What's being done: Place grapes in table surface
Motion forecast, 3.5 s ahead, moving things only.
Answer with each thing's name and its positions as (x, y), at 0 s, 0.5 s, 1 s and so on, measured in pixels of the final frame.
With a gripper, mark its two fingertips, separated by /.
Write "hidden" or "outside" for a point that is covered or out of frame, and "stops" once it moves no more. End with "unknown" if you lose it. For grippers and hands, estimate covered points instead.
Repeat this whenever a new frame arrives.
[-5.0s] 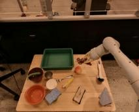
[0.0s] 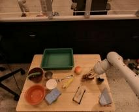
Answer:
bunch of red grapes: (88, 77) (88, 78) (89, 78) (89, 78) (89, 79) (90, 80) stops
robot gripper: (87, 75)/(88, 77) (87, 75)/(89, 78) (87, 75)/(89, 78) (87, 75)/(90, 78) (87, 75)/(90, 78) (87, 75)/(90, 78) (87, 74)/(90, 79) (87, 74)/(91, 81)

